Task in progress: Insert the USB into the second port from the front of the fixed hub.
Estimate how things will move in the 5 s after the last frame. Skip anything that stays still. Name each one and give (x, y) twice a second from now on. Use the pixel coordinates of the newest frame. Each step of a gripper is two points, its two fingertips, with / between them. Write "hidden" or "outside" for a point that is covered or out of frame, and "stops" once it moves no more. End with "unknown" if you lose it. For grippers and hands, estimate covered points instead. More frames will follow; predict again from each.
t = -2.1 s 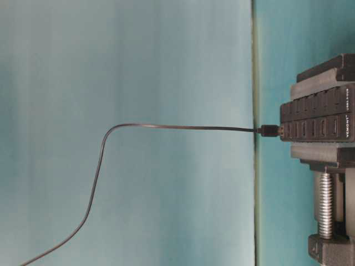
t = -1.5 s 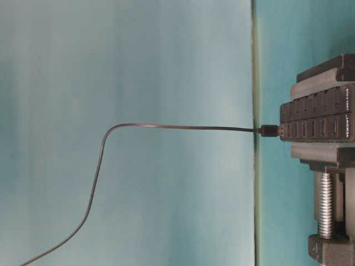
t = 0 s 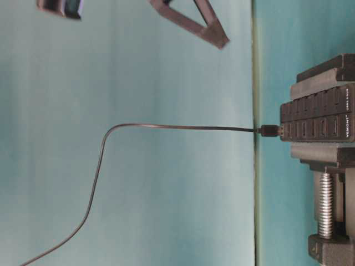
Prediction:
black USB plug with cable: (271, 131) (271, 131) (271, 131) (271, 131) (271, 131) (271, 131) (271, 131) (271, 131) (271, 131) (270, 132) (265, 136)
black robot gripper: (225, 45)/(224, 43) (247, 69)/(245, 67) (250, 91)/(248, 89) (259, 105)/(258, 103) (256, 113)/(255, 112) (260, 123)/(259, 119) (264, 132)/(263, 127) (269, 137)/(269, 132) (271, 136)/(272, 132) (267, 138)/(268, 134) (261, 141)/(262, 137)

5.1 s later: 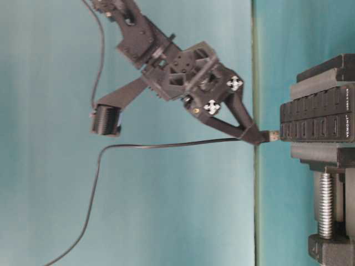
black USB plug with cable: (264, 136) (252, 135) (244, 137) (236, 139) (244, 137) (258, 134) (271, 134) (289, 135) (295, 133) (298, 130) (304, 126)
black robot gripper: (260, 142)/(261, 138) (247, 141)/(248, 137) (239, 143)/(239, 139) (230, 145)/(231, 141) (238, 144)/(239, 139) (250, 141)/(252, 136) (265, 141)/(266, 137) (283, 142)/(284, 137) (289, 141)/(291, 135) (293, 138)/(294, 133) (298, 134)/(300, 128)

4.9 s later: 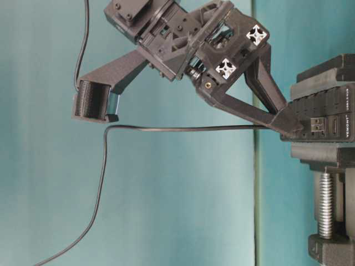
black USB plug with cable: (304, 125) (304, 127) (307, 126) (308, 127) (309, 129) stops
black robot gripper: (298, 134)/(300, 128) (298, 136)/(300, 130) (303, 134)/(304, 128) (304, 135)/(305, 129) (307, 137)/(308, 131) (311, 136)/(313, 130) (316, 136)/(317, 130) (316, 136)/(317, 130) (318, 133)/(317, 129) (326, 125)/(315, 126) (312, 126)/(302, 126)

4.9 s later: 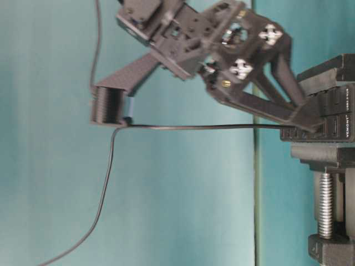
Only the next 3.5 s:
black robot gripper: (318, 127)/(308, 127) (287, 120)/(274, 120) (259, 102)/(246, 105) (244, 80)/(233, 86) (239, 71)/(228, 79) stops

